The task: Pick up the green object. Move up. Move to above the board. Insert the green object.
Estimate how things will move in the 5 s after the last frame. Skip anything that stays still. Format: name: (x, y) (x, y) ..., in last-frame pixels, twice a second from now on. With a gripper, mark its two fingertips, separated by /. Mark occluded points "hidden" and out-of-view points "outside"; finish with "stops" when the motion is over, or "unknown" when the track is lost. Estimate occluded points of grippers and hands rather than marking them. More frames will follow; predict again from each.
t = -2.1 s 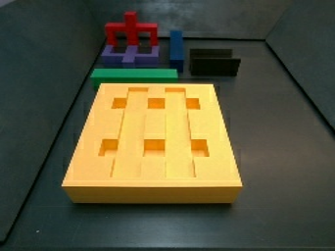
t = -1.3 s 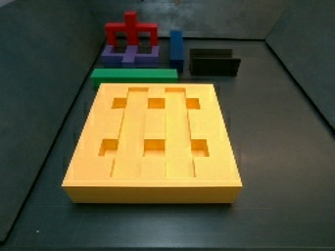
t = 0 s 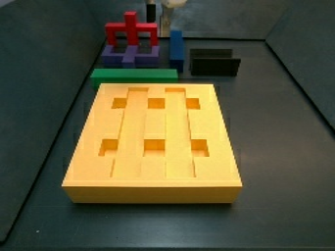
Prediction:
green rectangular bar: (135, 79) (135, 79) (135, 79) (135, 79) (135, 79) (135, 79) (137, 78) (139, 77) (142, 74) (136, 28) hidden
white robot gripper: (165, 37)/(151, 22) (159, 51)/(155, 35) (147, 67)/(146, 49) (137, 82)/(138, 62) (134, 87)/(136, 70) (134, 87)/(136, 75) (136, 88)/(137, 78) (139, 86)/(139, 76) (142, 84)/(142, 74) (135, 36)/(135, 26) outside

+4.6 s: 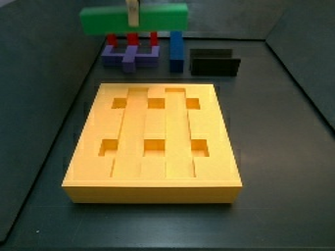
green rectangular bar: (135, 19) hidden hidden hidden hidden hidden hidden (140, 29) (135, 74) (133, 96) (132, 109)
white robot gripper: (134, 26)/(134, 17) outside outside outside outside outside outside (160, 32)/(124, 31) (153, 78)/(120, 77) (151, 99)/(119, 97) (148, 109)/(117, 108)

